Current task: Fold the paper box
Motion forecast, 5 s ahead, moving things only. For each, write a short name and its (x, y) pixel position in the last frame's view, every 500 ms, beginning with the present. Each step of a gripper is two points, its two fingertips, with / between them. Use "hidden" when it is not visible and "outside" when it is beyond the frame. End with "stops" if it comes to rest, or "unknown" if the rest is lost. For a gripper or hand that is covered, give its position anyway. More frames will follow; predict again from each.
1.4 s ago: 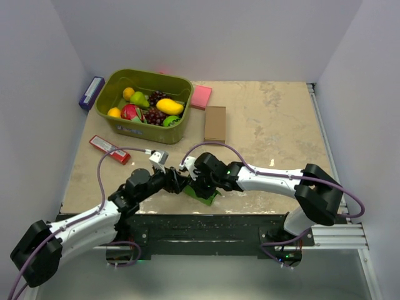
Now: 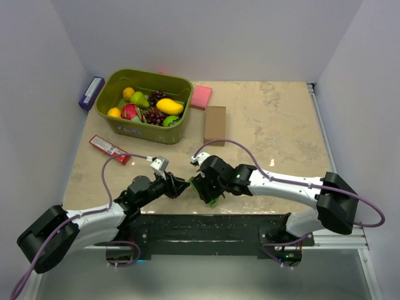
green paper box: (206, 191) (201, 192) (197, 194) (195, 195) (195, 195) (196, 196) stops
robot's left gripper: (185, 180)/(189, 183) (187, 183)/(191, 185) (181, 169)/(189, 174) (181, 173)/(187, 178) (184, 177)/(187, 178) (184, 177)/(188, 180) (186, 180)/(186, 180) stops
robot's right gripper: (201, 197)/(212, 188) (204, 194)/(207, 191) (198, 198)/(200, 194) (197, 202)/(200, 198) stops

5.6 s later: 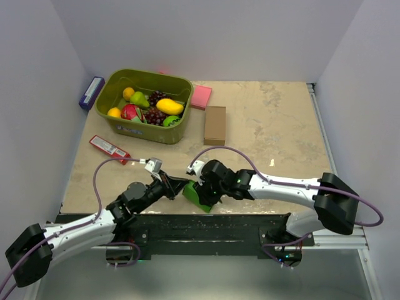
green paper box: (200, 196) (209, 185) (204, 196) (200, 205) (200, 206) (198, 197) (198, 199) (198, 198) (197, 199) (195, 198) (194, 201)
robot's left gripper: (187, 180)/(187, 180) (185, 186)/(185, 186) (180, 186)/(191, 194) (189, 195)/(193, 204) (192, 201)/(193, 206) (189, 197)/(191, 202) (189, 198)/(191, 202) (189, 198)/(191, 202) (188, 199)/(191, 203) stops
robot's right gripper: (202, 200)/(205, 196) (210, 190)/(213, 187) (204, 203)/(206, 199) (201, 211)/(202, 207) (203, 208)/(209, 197) (218, 178)/(229, 171) (215, 184)/(222, 179) (217, 185)/(217, 185) (214, 186)/(214, 186) (210, 185)/(210, 184) (210, 189)/(210, 189)

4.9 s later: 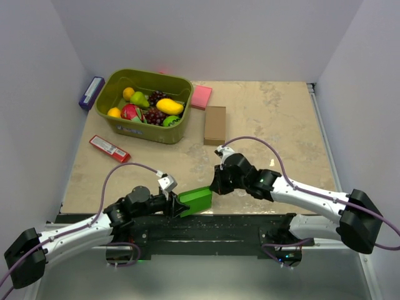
robot's left gripper: (186, 201)/(189, 205) (186, 201)/(189, 205) (188, 198)/(191, 202) (189, 201)/(192, 205) (188, 201)/(192, 205) (188, 201)/(191, 206) (188, 202)/(191, 206) (187, 202)/(190, 206) (192, 198)/(195, 204) (192, 197)/(196, 202) (192, 191)/(200, 201)
robot's right gripper: (210, 189)/(210, 189) (211, 192)/(211, 192) (204, 191)/(218, 188) (200, 171)/(214, 170) (196, 184)/(204, 183) (202, 187)/(205, 187) (203, 189)/(206, 189) (202, 192)/(205, 192) (202, 192)/(211, 192) (203, 190)/(210, 189) (201, 189)/(209, 188)

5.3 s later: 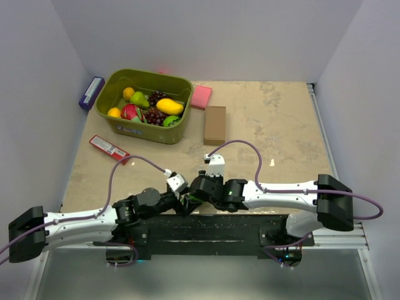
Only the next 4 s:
green paper box: (199, 199) (199, 199) (199, 199) (199, 199) (199, 197) (197, 192) (196, 172) (194, 161) (195, 161)
robot's left gripper: (193, 189)/(201, 201) (187, 190)/(196, 197) (185, 193)/(192, 196) (186, 193)/(196, 199) (188, 194)/(197, 203) (192, 197)/(195, 201) (189, 175)/(193, 178) (185, 164)/(193, 171) (192, 157)/(208, 171)
robot's right gripper: (201, 189)/(209, 188) (201, 189)/(209, 188) (201, 189)/(208, 189) (202, 190)/(209, 189) (202, 190)/(209, 189) (199, 188)/(209, 187) (221, 160)/(238, 162) (226, 151)/(243, 153) (231, 148)/(249, 149)

